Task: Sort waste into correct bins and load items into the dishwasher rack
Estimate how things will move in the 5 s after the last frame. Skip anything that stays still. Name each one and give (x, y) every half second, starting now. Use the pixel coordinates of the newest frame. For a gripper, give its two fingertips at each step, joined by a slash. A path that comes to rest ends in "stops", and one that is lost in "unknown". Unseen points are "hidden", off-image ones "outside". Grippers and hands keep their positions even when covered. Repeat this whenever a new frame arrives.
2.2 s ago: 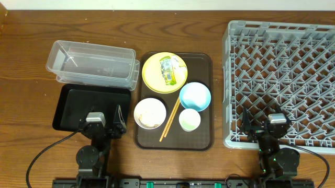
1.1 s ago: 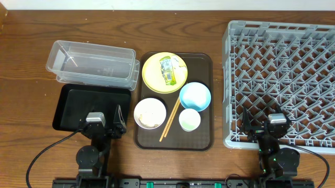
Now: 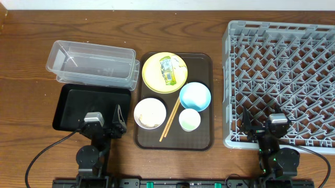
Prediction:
yellow-green snack wrapper: (167, 70) (167, 70) (167, 70) (167, 70) (167, 70) (167, 70) hidden hidden (110, 68) stops
robot's left gripper: (94, 109)/(116, 106) (94, 114)/(116, 109) (96, 110)/(119, 104) (100, 97)/(123, 92) (130, 58)/(151, 57) (159, 72)/(177, 72) (163, 78)/(171, 78) (163, 81)/(163, 81) (124, 57)/(125, 57) (110, 67)/(120, 57) (152, 42)/(168, 38)
robot's right gripper: (245, 107)/(274, 106) (246, 108)/(275, 108) (248, 99)/(278, 101) stops

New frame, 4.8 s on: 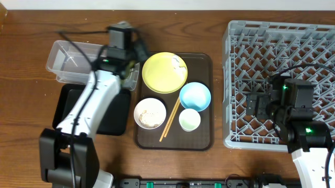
crumpled white tissue: (178, 66) (178, 66) hidden hidden hidden hidden hidden (104, 72) stops
robot's left gripper: (133, 51)/(147, 44) (163, 50)/(178, 47) (167, 63)/(180, 61) (172, 64)/(173, 64) (139, 52)/(139, 52) (98, 60)/(106, 55) (105, 71)/(118, 65) (141, 98)/(156, 98) (155, 109)/(168, 110) (161, 114)/(167, 115) (164, 115)/(164, 115)

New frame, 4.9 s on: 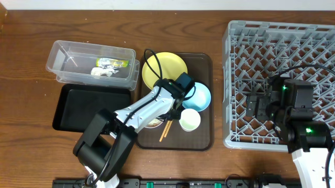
pale pink bowl: (150, 112) (143, 107) (115, 100) (117, 105) (113, 96) (110, 97) (107, 94) (106, 92) (110, 96) (137, 102) (151, 105)
leftover rice: (149, 118) (143, 112) (115, 104) (113, 112) (109, 115) (109, 115) (109, 114) stops
robot's left gripper: (164, 115)/(164, 115) (155, 106)/(156, 106) (127, 95)/(128, 94) (118, 99)/(119, 98) (110, 90)/(110, 89) (105, 88)/(105, 88) (103, 88)/(103, 88) (104, 89)/(104, 89) (104, 89)/(104, 89) (142, 100)/(142, 100) (165, 106)/(165, 106)

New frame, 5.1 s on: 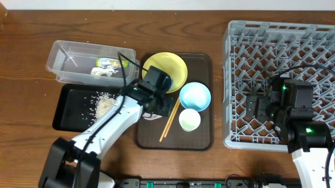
pale green cup: (189, 120) (189, 120) (190, 120) (191, 122) (182, 112) (177, 68) (187, 76) (191, 81) (198, 82) (234, 88) (271, 94)
robot's left gripper: (165, 107)/(166, 107) (157, 107)/(168, 108) (166, 104)/(178, 107) (180, 121)/(185, 123) (172, 108)/(173, 108) (170, 69)/(170, 69) (183, 80)/(183, 79) (187, 84)/(187, 83) (185, 85)/(188, 81) (159, 90)/(167, 87) (130, 93)/(141, 91)
robot's right gripper: (248, 99)/(277, 101) (248, 99)/(277, 101) (248, 99)/(277, 101) (248, 99)/(277, 101) (249, 93)/(279, 95) (219, 93)/(236, 84) (195, 97)/(204, 80) (191, 90)/(196, 73) (192, 89)/(196, 78) (215, 82)/(224, 78) (274, 87)/(291, 90)

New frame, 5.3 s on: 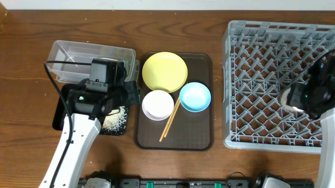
pale green cup: (293, 98) (293, 113) (287, 120) (285, 119) (285, 119) (285, 119) (285, 119) (285, 119) (285, 119) (285, 119) hidden
light blue bowl: (195, 97) (195, 97) (195, 97) (195, 97) (195, 97) (195, 97) (198, 86) (199, 80) hidden hidden (261, 35)
pair of wooden chopsticks: (171, 118) (171, 118) (171, 118) (171, 118) (171, 118) (171, 118) (172, 114) stops
robot's left gripper: (127, 93)/(138, 91) (126, 95)/(138, 92) (126, 96)/(139, 94) (122, 98)/(138, 95) (109, 105)/(125, 100) (106, 105)/(122, 99) stops
robot's right gripper: (292, 97)/(309, 103) (290, 107)/(306, 113) (281, 107)/(305, 116) (272, 70)/(293, 77) (212, 76)/(230, 71) (202, 91)/(211, 88) (208, 93)/(208, 93) (229, 48)/(229, 48) (278, 19)/(278, 19) (277, 30)/(277, 30) (267, 37)/(267, 37)

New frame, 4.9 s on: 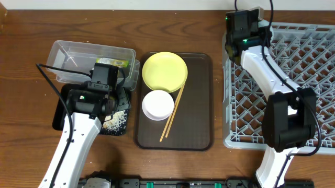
pale pink bowl: (158, 105) (158, 105) (158, 105) (158, 104) (159, 102) (160, 100) (195, 70) (253, 32) (302, 29) (293, 40) (296, 36)
light blue bowl: (263, 33) (255, 41) hidden (241, 57) stops
pair of wooden chopsticks: (173, 112) (173, 112) (173, 112) (174, 112) (177, 113) (179, 114) stops
robot's left gripper: (105, 105)/(122, 99) (105, 105)/(122, 99) (105, 106)/(122, 100) (86, 115)/(102, 106) (82, 117)/(97, 107) stops
robot's right gripper: (270, 35)/(270, 35) (257, 52)/(260, 52) (244, 43)/(262, 44) (197, 68)/(212, 65) (165, 102)/(178, 95) (173, 102)/(173, 102) (197, 64)/(197, 64) (291, 25)/(291, 25) (313, 30)/(313, 30) (303, 38)/(303, 38) (307, 33)/(307, 33)

